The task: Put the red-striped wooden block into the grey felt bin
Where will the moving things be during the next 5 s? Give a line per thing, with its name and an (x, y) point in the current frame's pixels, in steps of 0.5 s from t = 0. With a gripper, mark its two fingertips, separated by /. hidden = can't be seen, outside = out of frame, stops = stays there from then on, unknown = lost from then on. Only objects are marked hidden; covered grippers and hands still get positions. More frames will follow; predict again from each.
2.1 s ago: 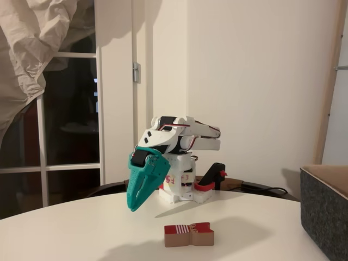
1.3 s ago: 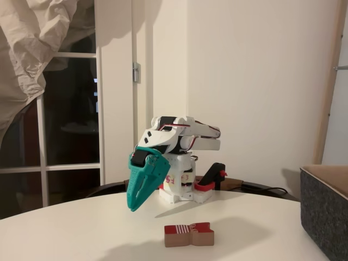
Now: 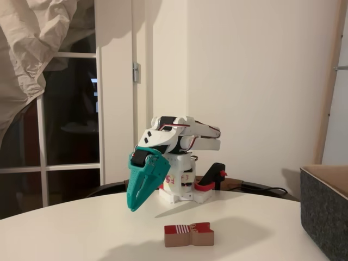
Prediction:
teal gripper: (130, 208)/(133, 211) (130, 208)/(133, 211) (126, 196)/(130, 200) (125, 152)/(127, 159) (144, 190)/(149, 196) (158, 215)/(168, 211) (172, 221)/(181, 210) (183, 223)/(190, 212) (186, 231)/(192, 220) (185, 241)/(192, 227) (184, 243)/(191, 230)

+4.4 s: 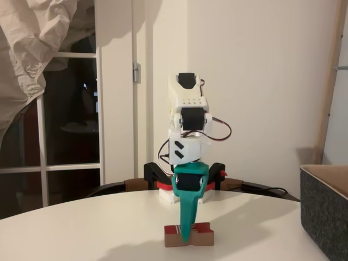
red-striped wooden block: (189, 234) (188, 235) (187, 235) (181, 228) (168, 210) (155, 192) (169, 127) (236, 55) (303, 46) hidden hidden
teal gripper: (185, 241)/(192, 227) (184, 243)/(191, 230) (183, 244)/(190, 233) (178, 237)/(184, 229) (165, 217)/(171, 214) (152, 196)/(158, 199) (167, 123)/(169, 137) (241, 42)/(236, 67) (317, 32)/(309, 59) outside outside

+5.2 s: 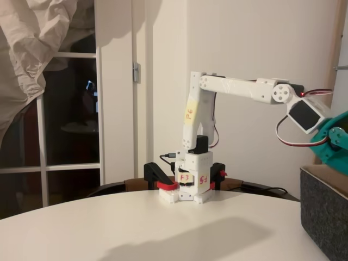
teal gripper: outside outside (276, 123)/(264, 142) (172, 158)/(171, 167) (112, 186)/(116, 189) (117, 204)/(121, 207) (118, 209)/(121, 212) stops

